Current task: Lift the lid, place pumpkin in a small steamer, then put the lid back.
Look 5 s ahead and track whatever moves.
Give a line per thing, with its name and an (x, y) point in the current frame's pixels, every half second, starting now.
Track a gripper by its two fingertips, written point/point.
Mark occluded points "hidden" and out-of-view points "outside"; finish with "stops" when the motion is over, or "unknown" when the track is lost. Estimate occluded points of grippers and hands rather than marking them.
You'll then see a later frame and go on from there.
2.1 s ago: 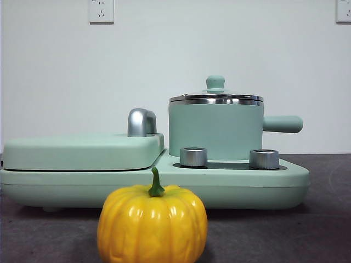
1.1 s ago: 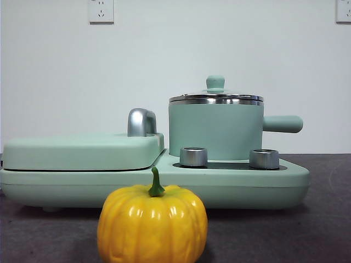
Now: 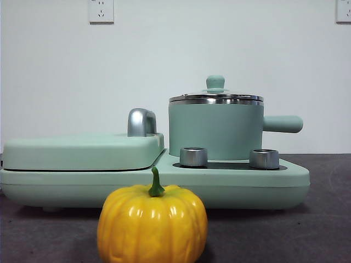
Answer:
left gripper: outside (26, 26)/(29, 23) (39, 30)/(53, 25) (40, 28)/(60, 20) (83, 31)/(101, 22) (132, 48)/(150, 40) (179, 68)/(198, 61) (195, 71)/(214, 64) (207, 79)/(227, 72) (211, 89)/(229, 84) (219, 87)/(227, 84)
right gripper: outside (330, 12)/(333, 15) (319, 19)/(331, 21) (314, 12)/(333, 18) (321, 1)/(338, 6) (324, 0)/(339, 4) (324, 0)/(339, 4) (323, 0)/(339, 5) (321, 1)/(338, 6) (318, 3)/(337, 10) (318, 3)/(337, 10)

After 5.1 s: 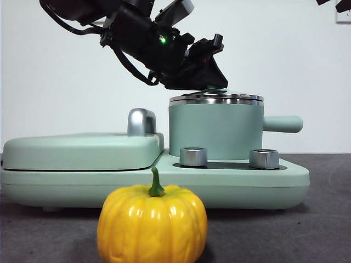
glass lid with green knob: (216, 92) (217, 92) (215, 81) (197, 59) (156, 47) (116, 54) (81, 58) (59, 53) (56, 53) stops
left gripper: (220, 87)/(227, 84) (221, 86)/(227, 84) (219, 74)/(225, 72) (200, 48)/(206, 45) (160, 33)/(167, 30) (123, 40)/(131, 38) (90, 45)/(98, 43) (69, 42)/(77, 39) (66, 41)/(74, 39) stops
right gripper: (318, 3)/(337, 10) (318, 4)/(337, 10) (319, 6)/(339, 13) (321, 7)/(341, 14) (322, 10)/(343, 17) (323, 22)/(342, 28) (288, 43)/(305, 52) (232, 93)/(248, 100) (167, 146)/(175, 151) (142, 189)/(161, 186) (130, 223)/(163, 210)

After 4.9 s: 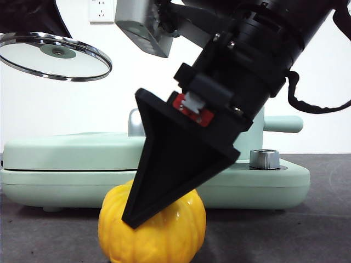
yellow pumpkin: (152, 221) (161, 223) (157, 122) (200, 48) (226, 36) (225, 58) (212, 84) hidden hidden hidden hidden
right gripper: (128, 223)/(159, 211) (135, 220)/(178, 206) (128, 92)/(187, 105) (172, 25)/(231, 42) (203, 19)/(254, 30) (205, 45)/(249, 50) (192, 74)/(231, 76) (196, 107)/(231, 106) (196, 124)/(230, 124) (190, 125)/(224, 128) (187, 125)/(221, 128)

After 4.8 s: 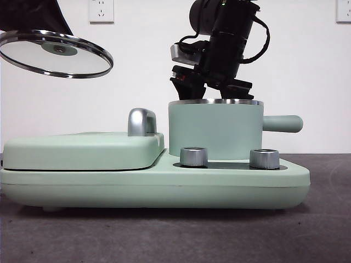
glass lid with green knob: (55, 51) (55, 51) (55, 52) (54, 55) (57, 57) (73, 53) (102, 33) (143, 33) (179, 62) (204, 64) (214, 77)
left gripper: (66, 40)/(73, 37) (66, 40)/(73, 37) (66, 40)/(73, 37) (64, 43)/(72, 40) (68, 44)/(76, 41) (84, 39)/(91, 36) (110, 16)/(118, 13) (148, 18)/(155, 15) (183, 54)/(189, 50) (207, 57)/(213, 54) (218, 71)/(223, 67)
right gripper: (188, 125)/(220, 128) (185, 126)/(223, 129) (187, 103)/(225, 106) (214, 41)/(251, 51) (257, 13)/(298, 25) (322, 14)/(341, 25) outside outside outside outside outside

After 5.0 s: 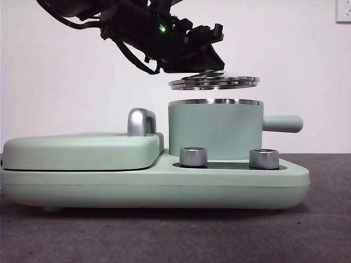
glass lid with green knob: (214, 76) (214, 85) (215, 91) stops
left gripper: (218, 70)/(223, 67) (218, 80)/(224, 76) (219, 86)/(225, 83) (220, 88)/(226, 84) (220, 88)/(225, 85) (210, 86)/(226, 83) (177, 65)/(195, 56) (107, 60)/(126, 48) (14, 54)/(38, 41) (10, 31)/(22, 22) (5, 18)/(10, 13)
right gripper: outside outside outside outside outside outside outside (327, 41)/(350, 61) (261, 39)/(299, 64) (262, 49)/(284, 63) (266, 51)/(273, 56)

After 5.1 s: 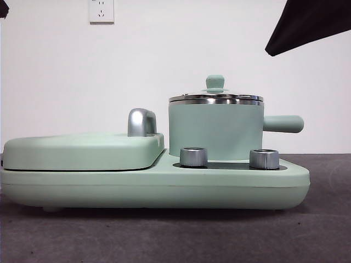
right gripper: (267, 50)/(271, 55) (266, 50)/(271, 54) (266, 50)/(271, 54) (266, 50)/(271, 54) (266, 50)/(271, 54) (317, 42)/(320, 46) outside outside outside outside outside

